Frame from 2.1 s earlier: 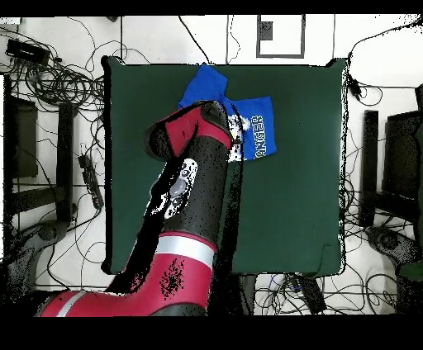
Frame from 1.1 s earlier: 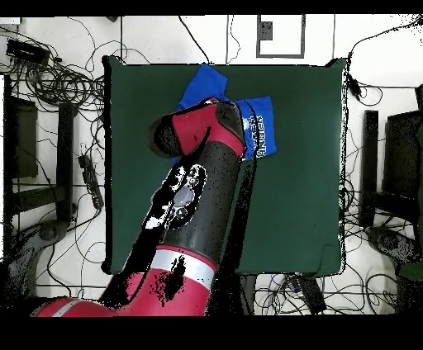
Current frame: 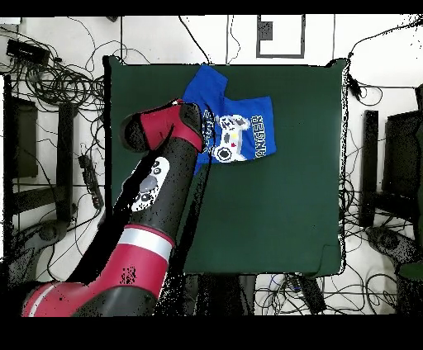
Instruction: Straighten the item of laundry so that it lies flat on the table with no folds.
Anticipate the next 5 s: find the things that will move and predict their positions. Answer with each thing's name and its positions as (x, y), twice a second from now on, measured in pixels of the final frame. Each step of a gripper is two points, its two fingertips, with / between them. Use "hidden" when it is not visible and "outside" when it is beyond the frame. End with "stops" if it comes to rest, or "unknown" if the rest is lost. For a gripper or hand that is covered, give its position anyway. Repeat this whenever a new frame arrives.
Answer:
blue printed T-shirt: (219, 125) (219, 125) (219, 125) (219, 125) (219, 125) (219, 125) (219, 125) (219, 125) (219, 125) (214, 125) (205, 126)
gripper: (198, 105)/(207, 116) (195, 113)/(203, 123) (199, 118)/(206, 129) (194, 118)/(201, 128) (186, 115)/(194, 126) (180, 115)/(187, 125) (179, 118)/(185, 128) (178, 117)/(184, 128) (181, 121)/(181, 121) (176, 122)/(176, 122) (161, 133)/(161, 133)

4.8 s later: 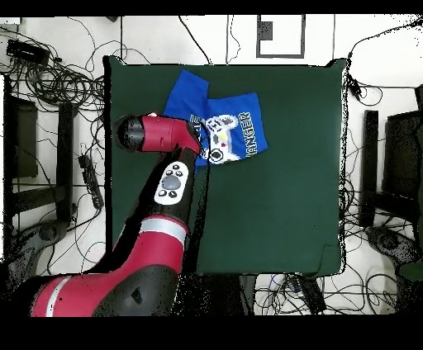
blue printed T-shirt: (208, 125) (198, 126) (186, 120) (183, 116) stops
gripper: (165, 130)/(165, 130) (155, 133)/(155, 133) (142, 112)/(142, 112) (144, 94)/(146, 96) (145, 89)/(154, 99) (147, 92)/(156, 103) (150, 79)/(157, 93) (148, 66)/(157, 81) (134, 89)/(143, 103) (137, 102)/(147, 114) (148, 114)/(157, 125)

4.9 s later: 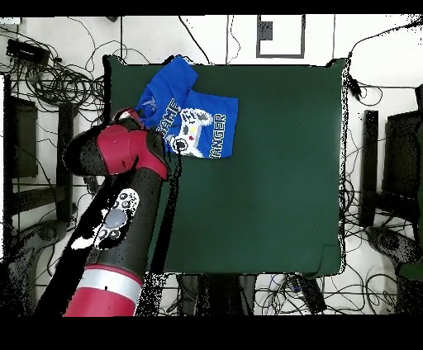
gripper: (147, 113)/(156, 124) (161, 129)/(169, 140) (168, 139)/(175, 150) (162, 143)/(169, 154) (149, 141)/(156, 152) (149, 144)/(156, 155) (149, 152)/(156, 162) (152, 154)/(159, 164) (152, 154)/(159, 164) (150, 151)/(157, 161) (150, 149)/(157, 159)

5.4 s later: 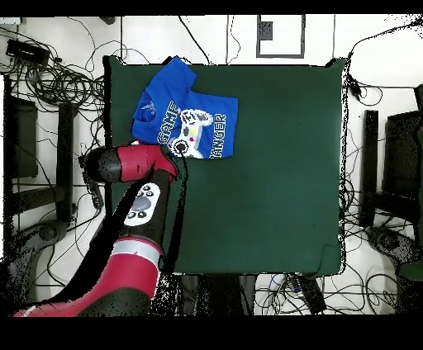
blue printed T-shirt: (182, 116) (182, 116) (182, 116) (181, 122) (179, 134) (178, 143) (178, 143) (178, 143) (177, 146) (178, 148) (178, 150)
gripper: (150, 149)/(157, 159) (150, 151)/(150, 151) (149, 150)/(149, 150) (149, 161)/(149, 161) (140, 196)/(140, 196) (160, 159)/(160, 159) (179, 122)/(179, 122) (156, 155)/(156, 155) (136, 178)/(136, 178) (143, 180)/(143, 180) (174, 195)/(174, 195)

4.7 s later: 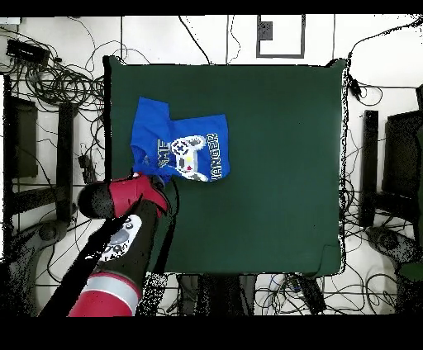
blue printed T-shirt: (178, 149) (178, 151) (178, 159) (178, 158) (178, 159) (179, 161) (180, 164) (181, 169) (183, 177) (184, 185) (185, 188)
gripper: (163, 188)/(163, 188) (184, 212)/(184, 212) (182, 217)/(182, 217) (179, 189)/(179, 189) (180, 203)/(180, 203) (181, 223)/(181, 223) (188, 229)/(188, 229) (191, 237)/(191, 237) (189, 250)/(189, 251) (193, 261)/(192, 275) (194, 261)/(193, 275)

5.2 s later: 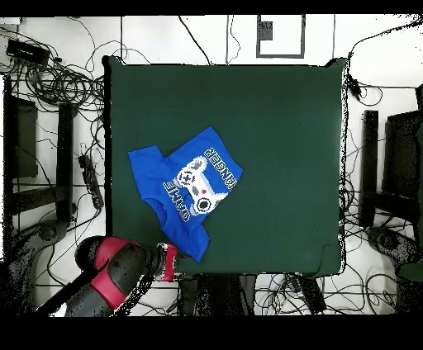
gripper: (194, 261)/(193, 275) (199, 264)/(197, 279) (208, 259)/(206, 275) (210, 221)/(209, 236) (203, 188)/(203, 203) (192, 148)/(193, 163) (189, 117)/(191, 133) (193, 110)/(195, 125) (205, 104)/(208, 119) (209, 103)/(213, 117) (205, 100)/(208, 114)

